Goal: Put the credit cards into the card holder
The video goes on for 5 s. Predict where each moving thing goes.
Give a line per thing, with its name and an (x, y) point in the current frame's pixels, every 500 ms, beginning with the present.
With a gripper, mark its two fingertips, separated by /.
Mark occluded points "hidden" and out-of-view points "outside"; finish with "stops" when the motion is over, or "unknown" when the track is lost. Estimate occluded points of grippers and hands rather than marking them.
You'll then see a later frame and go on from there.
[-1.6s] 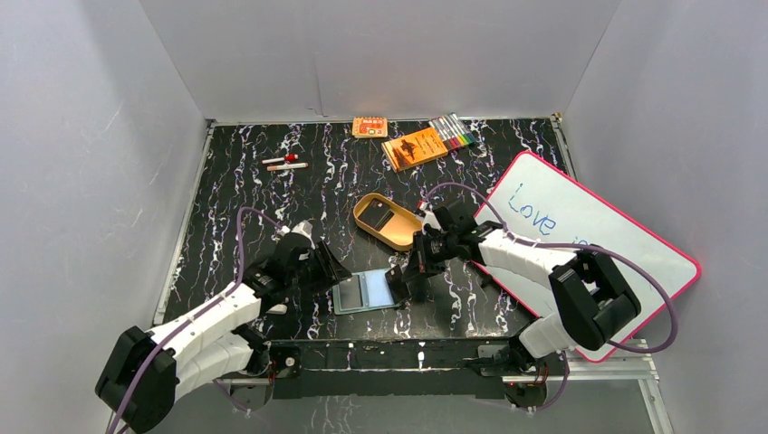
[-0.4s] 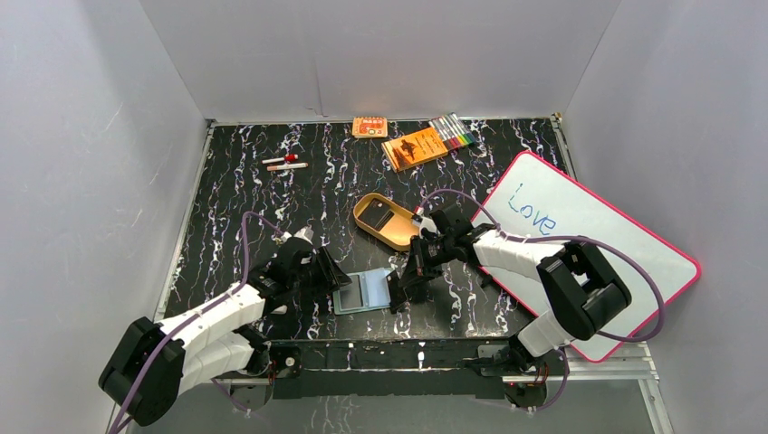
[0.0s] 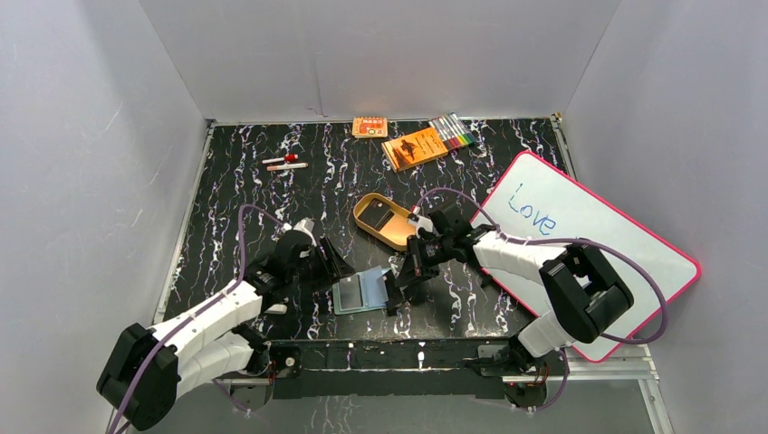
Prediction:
black credit card: (392, 290) (385, 292) (378, 293) (377, 294) (378, 291) (371, 277) stops
robot's left gripper: (340, 278)/(354, 271) (351, 279)/(365, 271) (357, 277)/(372, 270) (356, 278)/(358, 277) (340, 282)/(348, 279) (335, 274)/(347, 269) (330, 287)/(336, 284) (328, 290)/(333, 288) stops
robot's right gripper: (396, 284)/(396, 284) (389, 287)/(389, 287) (383, 287)/(383, 287) (384, 288)/(384, 288) (385, 287)/(385, 287) (378, 270)/(378, 270) (374, 273)/(374, 273) stops

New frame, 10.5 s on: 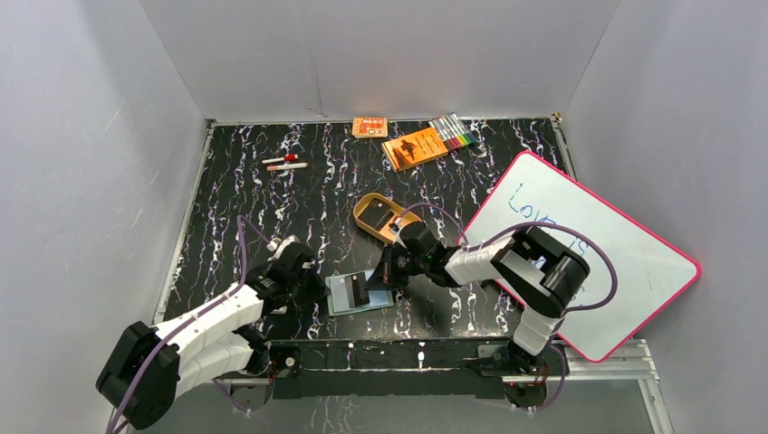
robot's left gripper: (326, 292)/(329, 290) (326, 291)/(329, 289) (326, 291)/(329, 289) (327, 291)/(330, 289) (318, 290)/(330, 282) (306, 260)/(331, 247) (307, 270)/(330, 257) stops
robot's right gripper: (365, 286)/(365, 286) (356, 288)/(356, 288) (351, 288)/(360, 290) (348, 290)/(356, 292) (354, 275)/(366, 276) (385, 211)/(401, 217) (379, 209)/(394, 217) (377, 210)/(390, 217) (379, 213)/(388, 219) stops

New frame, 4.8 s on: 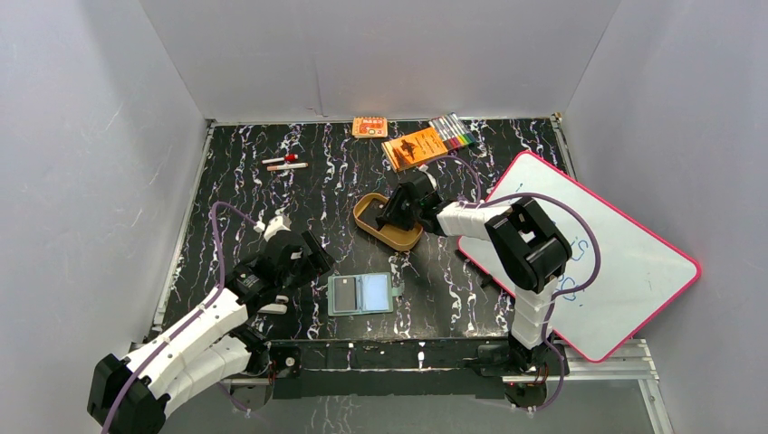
black credit card: (376, 215) (376, 215) (377, 214) (382, 210) (399, 191) (394, 210) (399, 256) (396, 285) (396, 290) stops
robot's left gripper: (311, 272)/(333, 259) (311, 272)/(333, 259) (311, 272)/(333, 260) (310, 273)/(332, 260) (305, 264)/(327, 251) (300, 262)/(322, 248) (312, 266)/(334, 255) (328, 280)/(349, 271) (322, 288)/(342, 278) stops
robot's right gripper: (379, 215)/(388, 220) (381, 217)/(385, 219) (384, 216)/(384, 216) (386, 210)/(386, 210) (409, 182)/(409, 182) (403, 195)/(403, 195) (412, 245)/(412, 245) (405, 283)/(405, 283) stops

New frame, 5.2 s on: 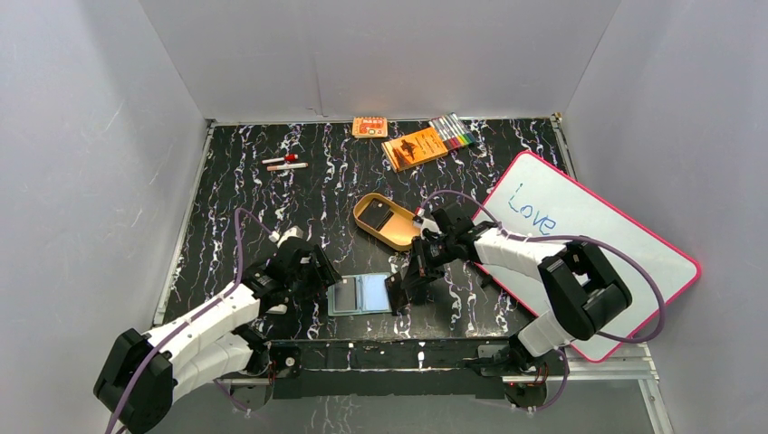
robot's left gripper: (320, 287)/(339, 277) (320, 287)/(339, 277) (320, 287)/(339, 277) (319, 279)/(340, 268) (349, 286)/(369, 279) (357, 287)/(376, 282) (361, 288)/(370, 285) (356, 280)/(364, 278) (343, 282)/(353, 279) (341, 286)/(351, 283) (339, 287)/(354, 282)
robot's right gripper: (402, 286)/(402, 286) (404, 289)/(404, 289) (398, 293)/(398, 293) (393, 292)/(393, 292) (387, 288)/(387, 288) (385, 289)/(385, 289) (385, 289)/(385, 289) (400, 276)/(400, 276) (398, 285)/(398, 285) (398, 293)/(398, 293) (391, 291)/(391, 291)

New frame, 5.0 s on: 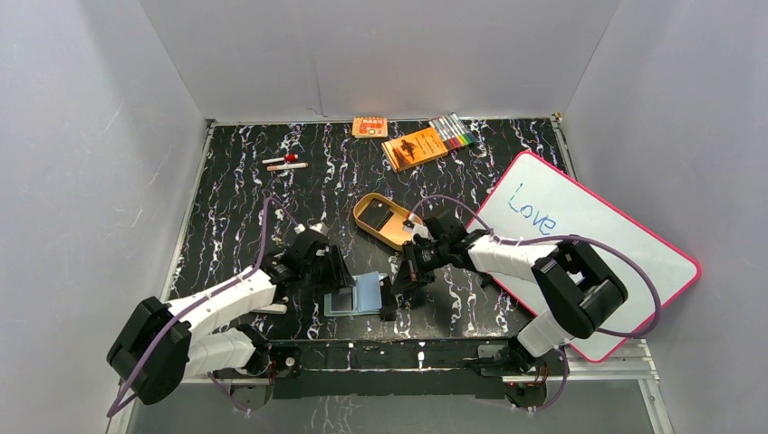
black credit card: (388, 295) (381, 296) (376, 295) (377, 298) (379, 303) (375, 305) (368, 306) (372, 305) (380, 302) (380, 299) (380, 293)
robot's left gripper: (339, 287)/(354, 283) (351, 284)/(369, 279) (357, 284)/(368, 281) (358, 283)/(360, 282) (356, 284)/(357, 284) (358, 284)/(360, 284) (358, 284)/(362, 282) (357, 283)/(359, 283) stops
robot's right gripper: (391, 291)/(391, 291) (384, 292)/(384, 292) (381, 290)/(381, 290) (382, 291)/(382, 291) (389, 298)/(389, 298) (374, 298)/(374, 298) (373, 300)/(373, 300) (377, 301)/(377, 301) (385, 298)/(385, 298) (387, 299)/(387, 299) (388, 290)/(388, 290)

